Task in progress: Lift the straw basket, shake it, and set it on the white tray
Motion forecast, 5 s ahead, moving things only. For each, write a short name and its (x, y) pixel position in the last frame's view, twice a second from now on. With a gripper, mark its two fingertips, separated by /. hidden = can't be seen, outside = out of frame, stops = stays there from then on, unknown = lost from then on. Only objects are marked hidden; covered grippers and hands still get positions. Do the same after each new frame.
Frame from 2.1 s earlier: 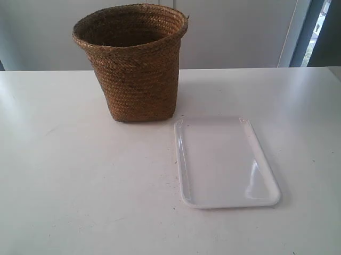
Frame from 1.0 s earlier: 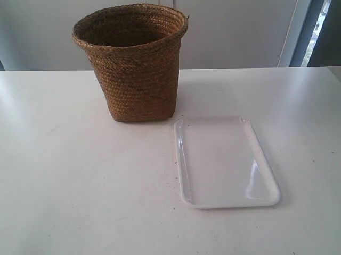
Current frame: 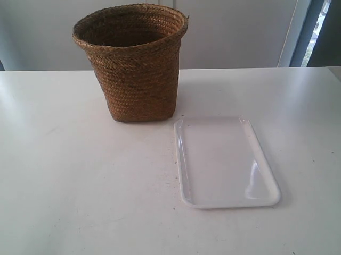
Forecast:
robot's right gripper: outside outside outside outside outside outside outside/(246, 0) outside/(230, 3) (176, 19)/(208, 26) (174, 20)/(205, 29) (170, 15)/(200, 27)

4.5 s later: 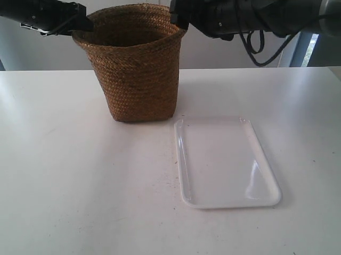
woven straw basket: (133, 62) (133, 62) (133, 62) (133, 63) (136, 59) (138, 60) (137, 73) (141, 89) (143, 88) (138, 88) (133, 88)
set of red cylinders: hidden hidden hidden hidden hidden hidden hidden (153, 132) (160, 130) (155, 131) (150, 128)
robot's left gripper: outside outside (43, 6)/outside (52, 8)/(67, 3) (60, 9)/(68, 6) outside outside (48, 5)/(61, 5) outside outside outside
robot's right gripper: (174, 20)/(205, 29) (170, 15)/(200, 27) (167, 23)/(195, 35) (174, 27)/(187, 32) (172, 31)/(177, 32) (172, 17)/(178, 17) (213, 35)/(219, 35) (202, 88)/(208, 86) (224, 83)/(231, 81) (237, 74)/(243, 73) (221, 75)/(227, 74)

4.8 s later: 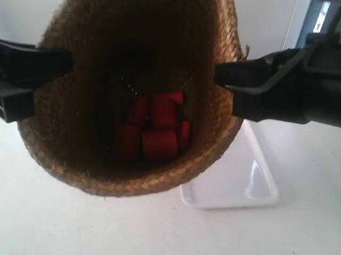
woven straw basket: (133, 87) (132, 89) (130, 92) (127, 93) (121, 50) (118, 38) (116, 45) (116, 53) (111, 96) (121, 60) (131, 74)
set of red cylinders: (152, 127) (148, 130) (144, 132) (142, 130) (152, 97) (154, 83) (145, 89) (147, 89) (133, 121) (147, 97) (155, 116)
robot's right gripper: (217, 78)/(224, 76) (217, 68)/(224, 66) (212, 68)/(219, 66) (207, 75)/(213, 74) (213, 41)/(220, 40) (197, 44)/(204, 42) (208, 25)/(215, 23) (189, 46)/(196, 44) (179, 85)/(186, 82) (204, 63)/(210, 60) (219, 51)/(226, 48)

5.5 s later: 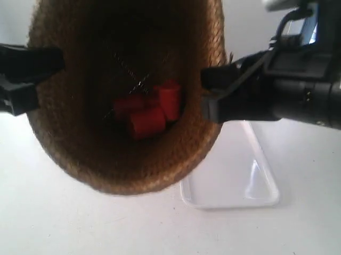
woven straw basket: (127, 74) (129, 88) (131, 56) (135, 80) (138, 91) (146, 84) (180, 83) (207, 70) (228, 83) (239, 100) (232, 105)
set of red cylinders: (149, 109) (147, 125) (144, 103) (159, 106) (161, 104) (166, 115) (187, 142) (207, 125) hidden hidden (226, 145)
robot's left gripper: outside outside outside outside outside outside (84, 16)/(94, 11) outside (125, 17)/(134, 12) (152, 38)/(162, 34) (152, 41)/(162, 37)
robot's right gripper: (203, 79)/(209, 77) (207, 73)/(214, 71) (222, 54)/(229, 52) (210, 80)/(216, 79) (213, 87)/(219, 85) (243, 61)/(250, 59) (263, 95)/(270, 94) (306, 52)/(314, 50) (301, 68)/(308, 66) (314, 76)/(320, 75) (306, 83)/(311, 81)

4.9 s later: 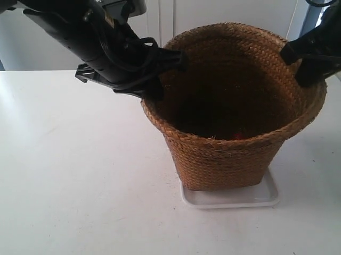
robot's left gripper: (152, 41)/(162, 37) (157, 45)/(170, 41) (142, 35)/(177, 28) outside outside outside outside outside stops
robot's right gripper: (306, 82)/(312, 81) (303, 85)/(318, 81) (308, 82)/(337, 72) outside (320, 3)/(321, 3) outside outside outside outside outside outside

